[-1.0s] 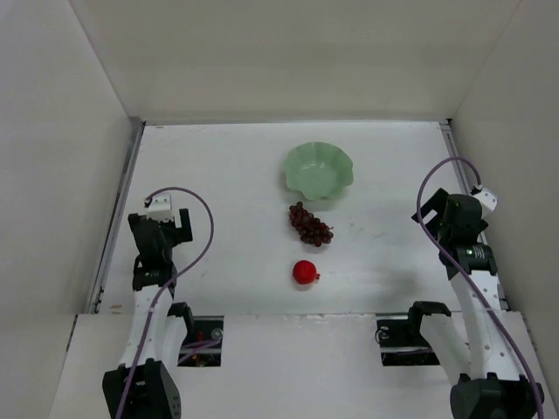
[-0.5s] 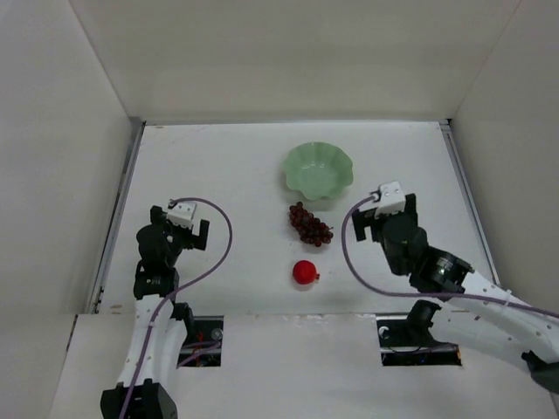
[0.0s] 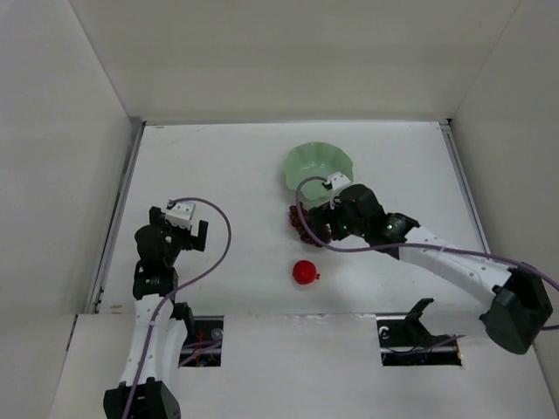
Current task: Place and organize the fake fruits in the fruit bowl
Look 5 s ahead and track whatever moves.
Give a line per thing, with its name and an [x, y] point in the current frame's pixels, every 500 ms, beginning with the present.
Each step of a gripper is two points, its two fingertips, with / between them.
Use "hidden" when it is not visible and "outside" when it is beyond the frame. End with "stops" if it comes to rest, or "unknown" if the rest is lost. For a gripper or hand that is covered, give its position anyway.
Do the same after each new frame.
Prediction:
dark red grape bunch: [310, 226] [310, 226] [298, 211] [309, 161] [320, 178] stops
red pomegranate: [305, 272] [305, 272] [305, 272] [305, 272] [305, 272] [305, 272] [306, 266] [304, 222] [304, 175] [306, 160] [306, 160]
robot's right gripper: [310, 232]/[334, 219] [305, 237]/[327, 227] [297, 216]/[300, 214] [312, 164]/[319, 163] [279, 193]/[306, 177] [291, 280]/[312, 261] [295, 273]/[312, 261] [293, 142]/[313, 142] [294, 150]/[320, 148] [356, 156]/[385, 163] [414, 211]/[435, 233]

